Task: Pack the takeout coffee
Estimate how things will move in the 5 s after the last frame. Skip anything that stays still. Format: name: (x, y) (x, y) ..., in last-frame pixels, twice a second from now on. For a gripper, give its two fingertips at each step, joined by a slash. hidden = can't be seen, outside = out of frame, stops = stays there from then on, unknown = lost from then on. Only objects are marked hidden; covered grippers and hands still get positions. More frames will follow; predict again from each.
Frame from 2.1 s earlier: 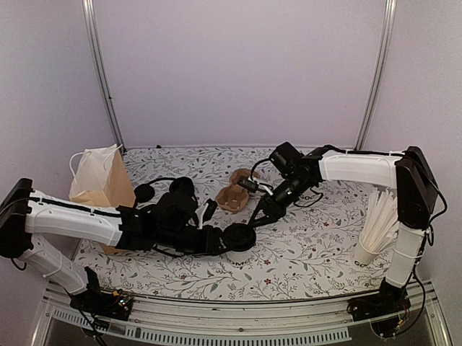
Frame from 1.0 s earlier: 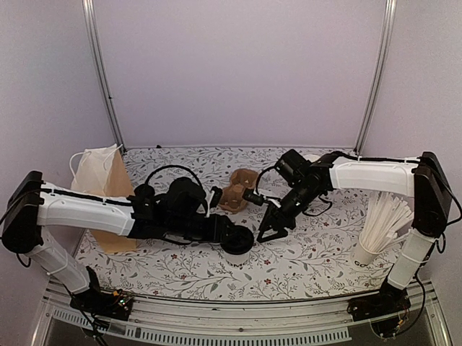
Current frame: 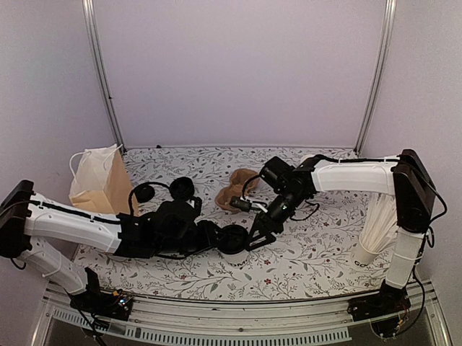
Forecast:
white coffee cup with black lid: (235, 246) (235, 246) (234, 246) (236, 241) (242, 234) (245, 232) (248, 231) (239, 230) (230, 230) (225, 234) (227, 227)
robot's left gripper: (218, 240)/(228, 236) (220, 240)/(230, 237) (220, 240)/(229, 237) (222, 237)/(230, 235) (224, 219)/(241, 219) (222, 223)/(240, 224) (203, 235)/(223, 239) (200, 235)/(219, 239) (199, 234)/(218, 236) (187, 230)/(206, 231) (180, 216)/(199, 226)
robot's right gripper: (247, 250)/(249, 242) (246, 251)/(251, 243) (245, 252)/(251, 247) (247, 250)/(251, 243) (251, 240)/(253, 229) (249, 236)/(252, 224) (256, 224)/(257, 206) (263, 240)/(252, 212) (239, 233)/(230, 206) (240, 245)/(232, 222) (241, 247)/(237, 227)

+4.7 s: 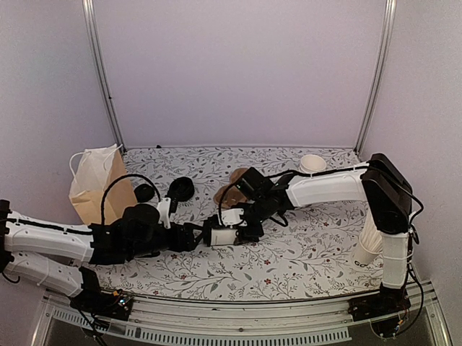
white coffee cup with black lid: (223, 234) (230, 223) (233, 225) (235, 226) (235, 227) (234, 228) (201, 202) (175, 205) (174, 205) (188, 198) (202, 190)
robot's left gripper: (187, 229)/(206, 230) (185, 202)/(202, 217) (204, 202)/(219, 222) (208, 209)/(221, 228) (212, 215)/(224, 232) (211, 216)/(221, 232) (184, 193)/(201, 202) (163, 193)/(181, 202) (162, 191)/(182, 202) (177, 185)/(195, 194) (192, 174)/(210, 184)
robot's right gripper: (236, 244)/(232, 224) (245, 241)/(240, 219) (249, 246)/(242, 223) (249, 244)/(242, 221) (250, 246)/(242, 223) (249, 246)/(241, 217) (251, 242)/(245, 210) (253, 243)/(246, 212) (254, 244)/(247, 213) (256, 247)/(248, 217) (256, 248)/(249, 218)

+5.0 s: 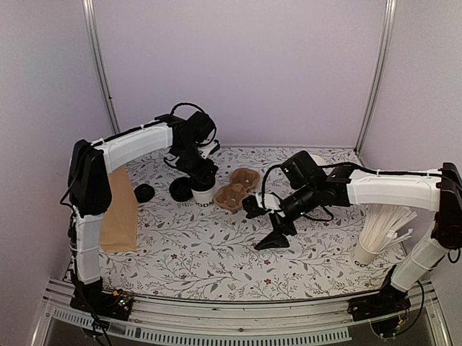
brown pulp cup carrier: (237, 190) (237, 190) (237, 190) (237, 190) (243, 196) (249, 203) (252, 205) (253, 204) (268, 217) (273, 223) (271, 223)
robot's left gripper: (192, 174)/(211, 184) (189, 162)/(212, 176) (231, 175)/(253, 191) (233, 200)/(255, 212) (241, 210)/(261, 222) (269, 228)/(287, 241) (238, 190)/(259, 199) (237, 207)/(258, 216) (260, 232)/(278, 243) (259, 252)/(275, 269) (221, 194)/(246, 215)
robot's right gripper: (256, 248)/(249, 218) (257, 248)/(248, 218) (298, 160)/(303, 123) (319, 150)/(335, 124) (317, 151)/(333, 125) (315, 153)/(330, 127) (315, 153)/(329, 127) (312, 159)/(325, 133) (304, 162)/(315, 138) (300, 172)/(309, 150) (268, 213)/(273, 195)

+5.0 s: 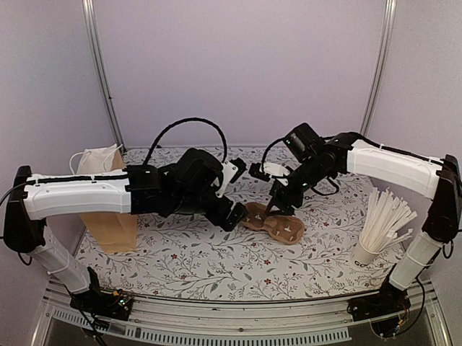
brown pulp cup carrier: (271, 223) (271, 223) (271, 223) (271, 223) (271, 223) (271, 224) (271, 224) (274, 212) (283, 184) stops
robot's left gripper: (221, 194)/(246, 215) (211, 190)/(239, 206) (211, 193)/(240, 209) (211, 197)/(239, 213) (211, 198)/(239, 213) (211, 199)/(239, 214) (211, 199)/(239, 214) (208, 188)/(236, 204) (118, 136)/(150, 132) (67, 168)/(96, 162) (57, 163)/(84, 156)
robot's right gripper: (268, 213)/(273, 195) (267, 226)/(275, 212) (268, 226)/(275, 213) (267, 226)/(275, 215) (267, 228)/(273, 217) (268, 227)/(274, 217) (269, 226)/(274, 218) (272, 218)/(276, 211) (281, 186)/(286, 179) stops

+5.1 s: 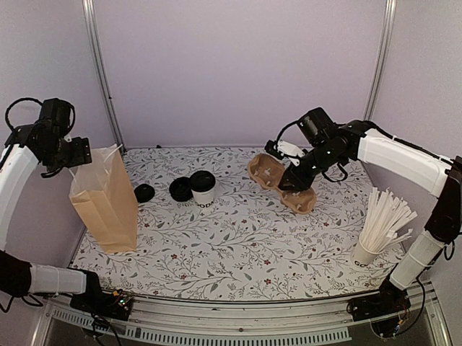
brown pulp cup carrier: (282, 183) (281, 184) (280, 181) (279, 180) (279, 180) (279, 178) (283, 160) (294, 114) (297, 95) (278, 122) (244, 171)
brown paper bag: (105, 200) (105, 200) (106, 199) (107, 198) (108, 197) (105, 195) (122, 197) (179, 202) (214, 214) (227, 216) (244, 236)
robot's left gripper: (62, 163)/(88, 157) (72, 164)/(91, 159) (74, 166)/(91, 161) (67, 168)/(89, 161) (71, 168)/(83, 164) (75, 167)/(76, 167) (99, 139)/(99, 139) (157, 133)/(157, 133) (218, 175)/(218, 175) (244, 184)/(244, 185) (252, 186)/(252, 186)
robot's right gripper: (281, 187)/(286, 180) (281, 190)/(285, 183) (279, 184)/(284, 177) (278, 183)/(283, 176) (278, 184)/(283, 177) (278, 184)/(282, 177) (280, 166)/(284, 159) (293, 116)/(297, 105) (320, 97)/(318, 81) (297, 139)/(288, 120) (260, 184)/(250, 165)

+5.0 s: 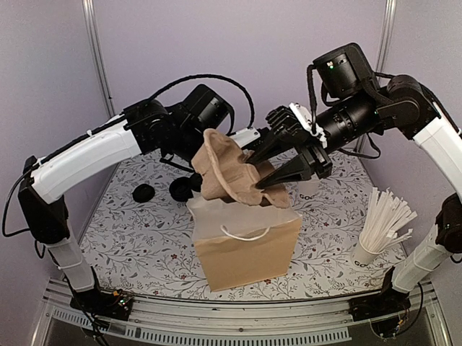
brown pulp cup carrier: (241, 174) (237, 204) (238, 218) (238, 223) (238, 223) (238, 222) (239, 221) (242, 220) (245, 219) (244, 219) (243, 216)
robot's left gripper: (252, 187)/(252, 187) (256, 193)/(256, 193) (257, 196)/(257, 197) (256, 196)/(257, 197) (255, 195)/(255, 195) (255, 195)/(255, 195) (254, 193)/(254, 194) (253, 191)/(253, 192) (237, 187)/(249, 196) (194, 184)/(220, 191) (184, 201)/(213, 198)
robot's right gripper: (258, 185)/(248, 166) (246, 208)/(237, 191) (244, 218)/(236, 203) (249, 219)/(243, 207) (249, 224)/(240, 202) (245, 227)/(237, 207) (238, 218)/(234, 206) (243, 216)/(239, 203) (254, 220)/(250, 208) stops

